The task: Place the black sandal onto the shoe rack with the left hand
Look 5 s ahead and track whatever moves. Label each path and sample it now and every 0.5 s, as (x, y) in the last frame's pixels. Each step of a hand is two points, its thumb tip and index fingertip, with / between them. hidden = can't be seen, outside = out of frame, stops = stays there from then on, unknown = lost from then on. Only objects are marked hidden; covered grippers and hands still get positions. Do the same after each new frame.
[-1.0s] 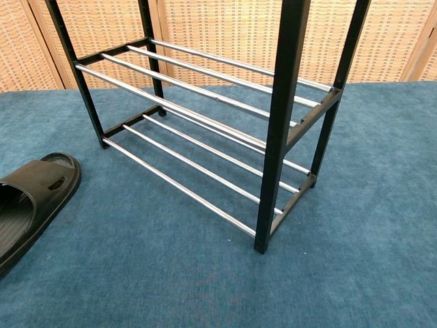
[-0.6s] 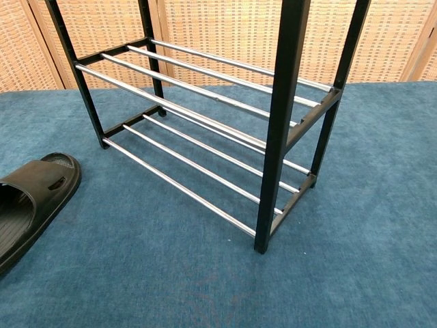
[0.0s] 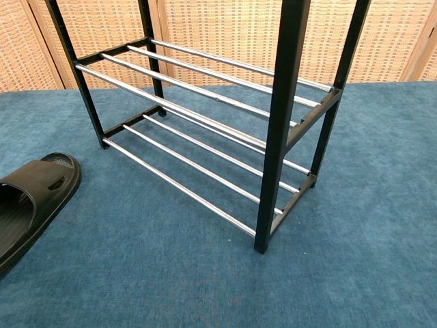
black sandal: (22, 208) (22, 208) (46, 221) (55, 238) (55, 238) (55, 238) (56, 235) (57, 221) (32, 176) (12, 112) (22, 57)
left robot hand: outside (0, 171)/(36, 143) (36, 168)/(89, 158) (55, 194)/(106, 158) (0, 219)/(4, 169) (0, 247)/(9, 188) (2, 267)/(28, 197) (7, 263)/(24, 201) (0, 243)/(0, 180) outside outside

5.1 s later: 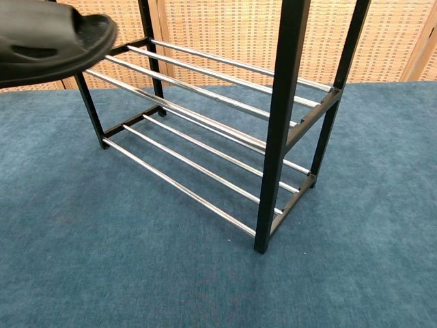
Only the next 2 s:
black sandal: (26, 46) (93, 36) (121, 31) (131, 41) (131, 55)
left robot hand: outside (57, 64)/(56, 16) (97, 59)/(86, 16) (114, 60)/(96, 20) (126, 52)/(96, 7)

